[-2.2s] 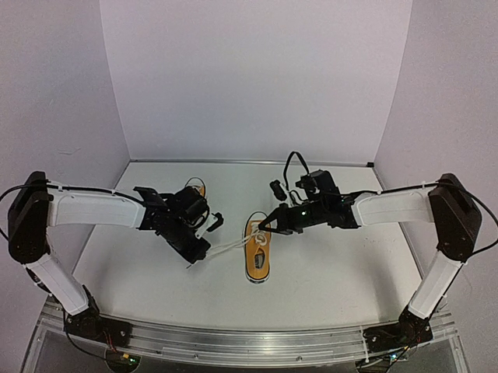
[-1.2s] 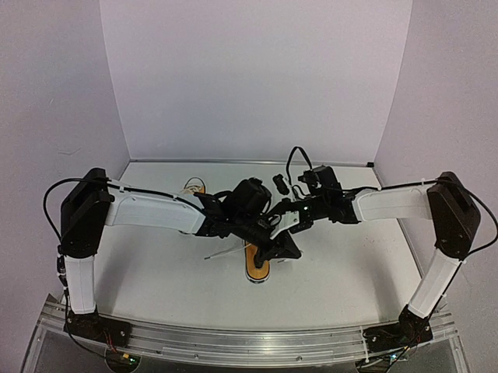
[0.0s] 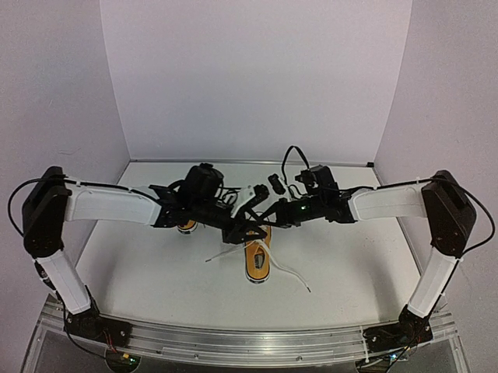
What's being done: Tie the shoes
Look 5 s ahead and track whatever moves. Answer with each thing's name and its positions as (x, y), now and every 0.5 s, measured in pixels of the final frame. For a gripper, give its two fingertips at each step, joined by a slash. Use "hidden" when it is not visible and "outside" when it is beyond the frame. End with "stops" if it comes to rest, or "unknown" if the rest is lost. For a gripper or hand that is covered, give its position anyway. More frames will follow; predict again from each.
left gripper: (265, 229)/(266, 235) (229, 226)/(228, 229) (238, 233)/(238, 236) (244, 234)/(243, 237) (244, 234)/(243, 237) (243, 233)/(242, 236) (241, 232)/(240, 235) (238, 226)/(239, 233) (234, 218)/(240, 230) (251, 235)/(252, 247) (258, 240)/(257, 250)
right gripper: (258, 219)/(258, 222) (236, 236)/(237, 239) (248, 225)/(249, 228) (256, 223)/(257, 226) (255, 232)/(256, 235) (255, 234)/(257, 237) (259, 232)/(260, 235) stops

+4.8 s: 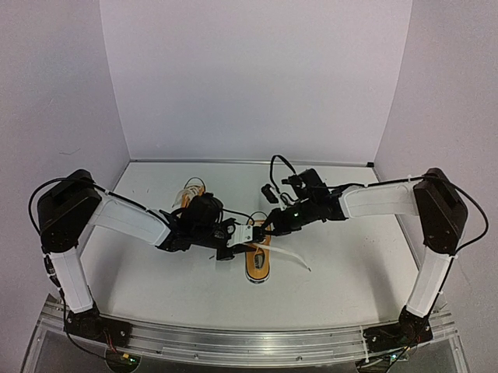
left gripper: (258, 239)/(256, 249) (259, 242)/(258, 251) (259, 242)/(258, 250) (259, 243)/(258, 249) (259, 243)/(258, 247) (259, 242)/(258, 246) (258, 241)/(258, 244) (260, 245)/(258, 249) (259, 238)/(258, 241) (260, 238)/(259, 242) (259, 228)/(258, 232)

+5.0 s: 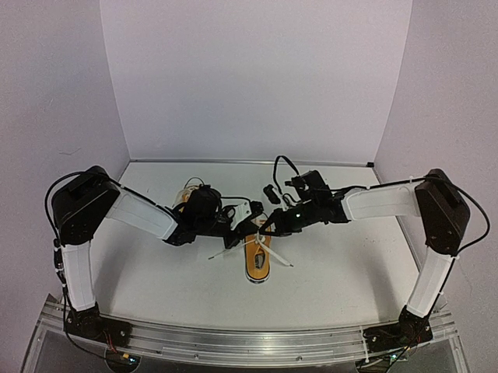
left gripper: (259, 227)/(258, 231) (256, 239)/(258, 242) stops
right gripper: (259, 231)/(260, 234) (258, 231)/(259, 234) (259, 230)/(260, 233) (257, 232)/(258, 235) (255, 234)/(256, 237) (268, 219)/(268, 222) (265, 230)/(266, 233) (262, 235)/(263, 239) stops

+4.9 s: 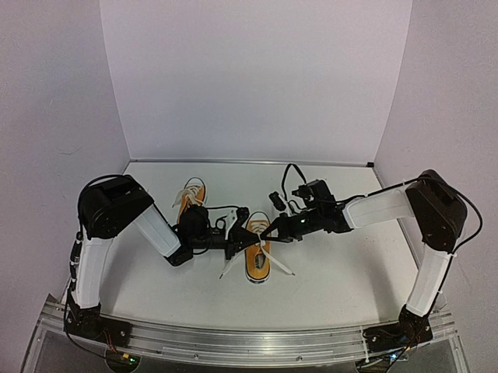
right gripper: (260, 235)/(261, 239) (259, 234)/(260, 238) (258, 230)/(259, 233) (257, 232)/(258, 235) (257, 234)/(258, 237) (256, 234)/(257, 237) (254, 235)/(254, 238) (256, 230)/(257, 233) (264, 223)/(265, 226) (263, 236)/(264, 239) (259, 238)/(260, 241)

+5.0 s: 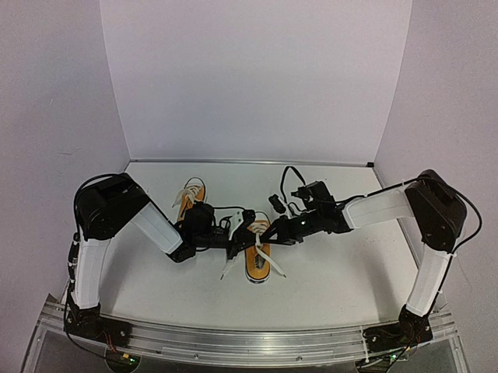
left gripper: (257, 236)/(257, 241) (258, 237)/(259, 242) (252, 234)/(254, 244) (247, 226)/(252, 236) (244, 221)/(251, 231) (249, 225)/(251, 230) (249, 227)/(249, 230) (243, 228)/(243, 231) (238, 229)/(237, 232) (236, 231)/(235, 235) (239, 234)/(241, 243)
right gripper: (259, 239)/(260, 242) (263, 237)/(264, 242) (262, 235)/(263, 239) (263, 234)/(263, 238) (263, 233)/(264, 237) (265, 234)/(265, 237) (267, 235)/(268, 238) (272, 239)/(272, 242) (276, 242)/(277, 245) (279, 241)/(280, 244) (281, 233)/(281, 236)

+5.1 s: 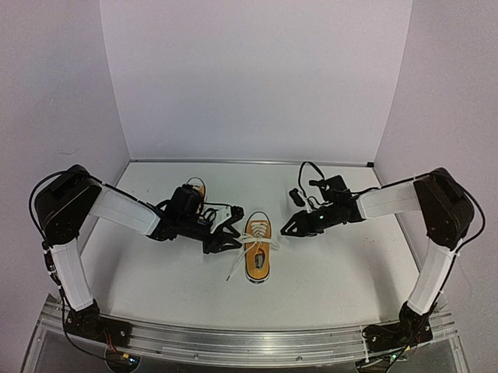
left gripper: (240, 235)/(242, 246) (243, 239)/(245, 248) (245, 241)/(246, 248) (241, 243)/(240, 246) (227, 245)/(228, 248) (226, 241)/(231, 245) (234, 238)/(238, 242) (235, 238)/(235, 242) (233, 237)/(233, 241) (233, 235)/(234, 239) (235, 233)/(240, 239)
right gripper: (281, 231)/(282, 234) (273, 240)/(276, 246) (271, 241)/(274, 248) (270, 242)/(273, 248) (269, 242)/(273, 246) (270, 237)/(273, 240) (270, 230)/(273, 233) (274, 227)/(275, 230) (282, 227)/(284, 231) (282, 223)/(284, 226) (279, 216)/(280, 219)

